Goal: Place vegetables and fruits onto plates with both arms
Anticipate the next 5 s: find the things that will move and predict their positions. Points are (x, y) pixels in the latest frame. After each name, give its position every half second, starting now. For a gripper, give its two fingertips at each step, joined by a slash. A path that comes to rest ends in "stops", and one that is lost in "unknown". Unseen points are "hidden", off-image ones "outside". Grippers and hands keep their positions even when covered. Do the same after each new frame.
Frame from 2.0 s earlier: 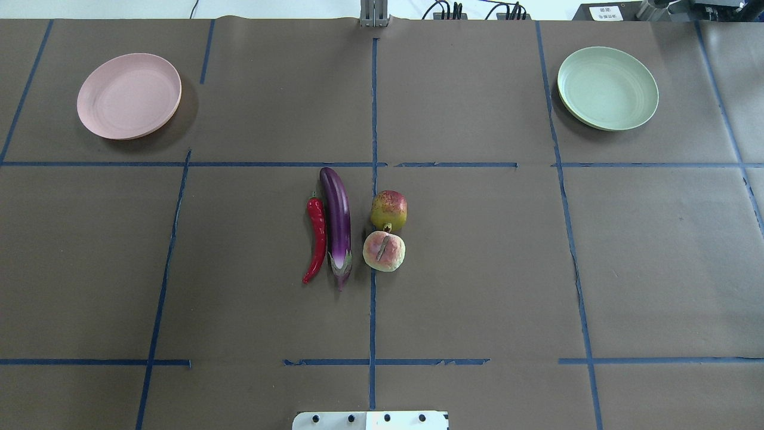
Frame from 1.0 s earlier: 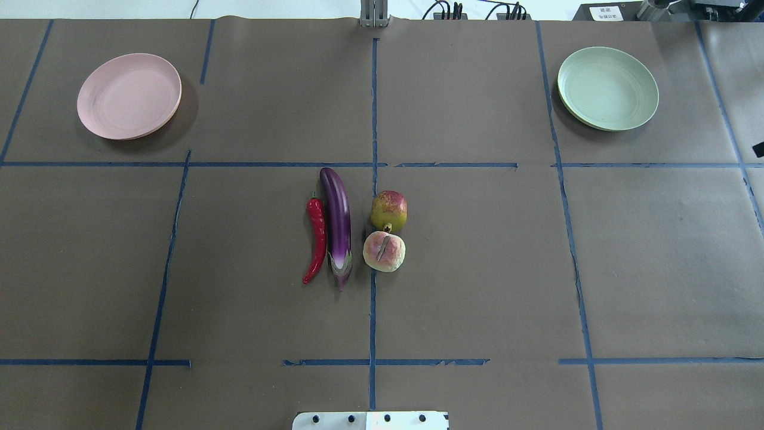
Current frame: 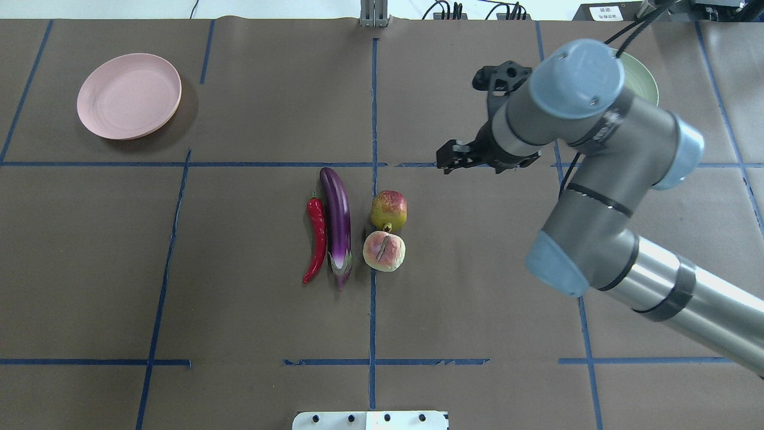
red-green pomegranate: (389, 211) (389, 211) (389, 211) (390, 208) (397, 188) (462, 128) (551, 111) (615, 103) (609, 102) (602, 96) (593, 99)
robot's right gripper: (454, 168)/(500, 167) (371, 179)/(417, 178) (365, 195)/(408, 193) (370, 210)/(410, 207) (382, 181)/(415, 178) (485, 109)/(517, 101) (583, 96)/(612, 85) (600, 108)/(628, 100) (566, 96)/(603, 89) (500, 121)/(542, 119) (407, 205)/(453, 205)

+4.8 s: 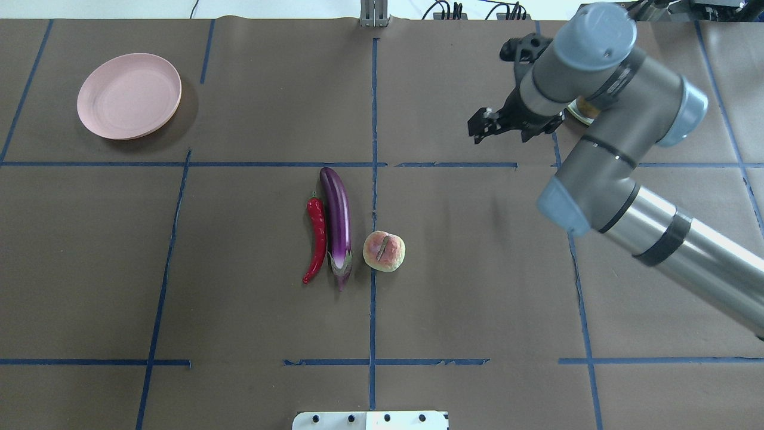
pale pink peach: (384, 251) (384, 251) (384, 251) (384, 251) (386, 245) (428, 189) (521, 96) (602, 61) (636, 77) (636, 95) (633, 92)
robot's right gripper: (445, 169)/(490, 168) (382, 237)/(428, 238) (360, 245)/(407, 247) (365, 248)/(409, 248) (370, 247)/(406, 248) (397, 187)/(435, 184) (505, 91)/(543, 82) (596, 50)/(628, 40) (621, 78)/(651, 68) (617, 82)/(654, 72) (642, 61)/(681, 54)

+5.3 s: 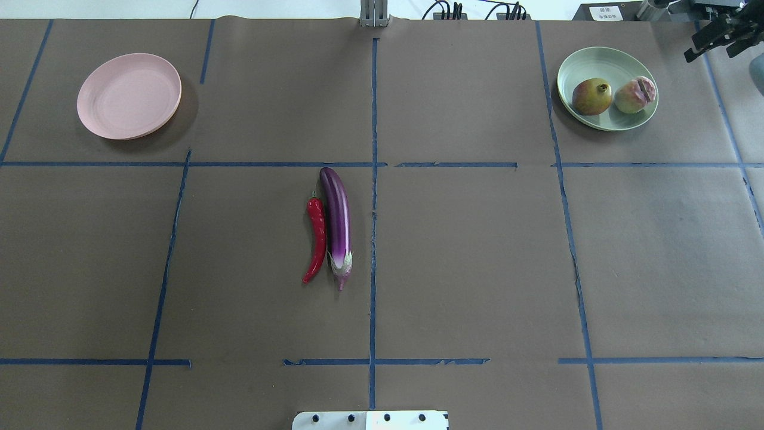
purple eggplant: (338, 226) (338, 226) (338, 226) (338, 226) (338, 226) (339, 226) (338, 215) (331, 189) (259, 119) (165, 76) (133, 83)
robot's left gripper: outside (17, 143)/(68, 149) (168, 185)/(221, 186) (283, 205)/(330, 199) (313, 224)/(354, 218) (327, 239)/(363, 233) (337, 243)/(360, 239) (337, 218)/(350, 216) (258, 135)/(271, 134) (152, 85)/(165, 87) (119, 95)/(133, 97)
robot's right gripper: (689, 61)/(728, 56) outside outside outside stops

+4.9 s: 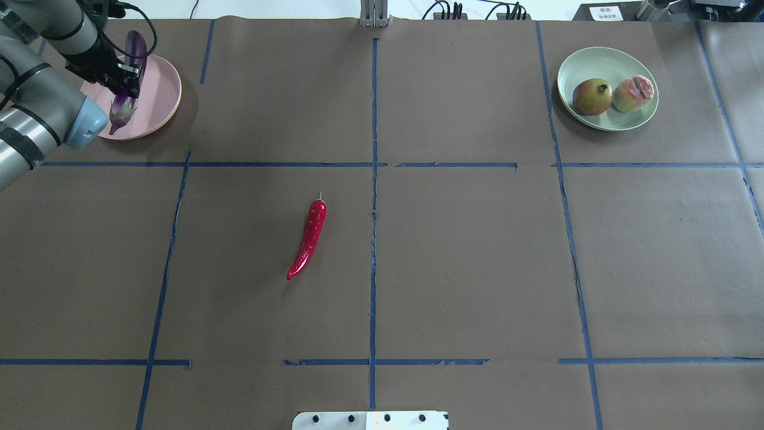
red chili pepper: (309, 239) (309, 239) (309, 239) (309, 239) (309, 239) (314, 239) (271, 174) (196, 112) (145, 95) (156, 105) (156, 105)
robot's left gripper: (123, 93)/(136, 95) (99, 84)/(139, 90) (165, 98)/(208, 97) (267, 192)/(311, 192) (295, 231)/(336, 233) (306, 233)/(327, 234) (278, 179)/(291, 179) (170, 100)/(183, 101) (131, 86)/(144, 88) (110, 73)/(149, 79) (30, 51)/(72, 59)

